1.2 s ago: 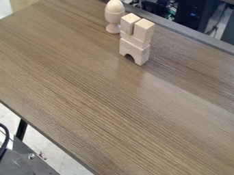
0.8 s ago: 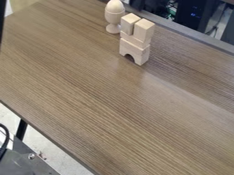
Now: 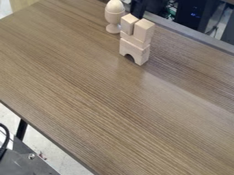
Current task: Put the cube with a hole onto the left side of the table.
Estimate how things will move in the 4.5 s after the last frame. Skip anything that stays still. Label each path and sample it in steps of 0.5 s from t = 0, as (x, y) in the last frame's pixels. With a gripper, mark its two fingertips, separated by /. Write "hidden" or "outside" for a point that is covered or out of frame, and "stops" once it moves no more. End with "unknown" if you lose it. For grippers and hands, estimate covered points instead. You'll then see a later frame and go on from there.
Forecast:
wooden cube with a hole: (130, 24) (130, 24) (130, 24) (130, 24) (130, 24) (130, 20) (125, 14) (102, 7) (86, 17) (74, 32)
black robot gripper: (124, 0)/(136, 18) (126, 5)/(142, 10) (128, 10)/(148, 2) (128, 14)/(148, 5) (125, 23)/(143, 13) (120, 26)/(136, 17) (113, 23)/(128, 15) (90, 15)/(105, 7) (75, 25)/(90, 18) (65, 40)/(79, 33)

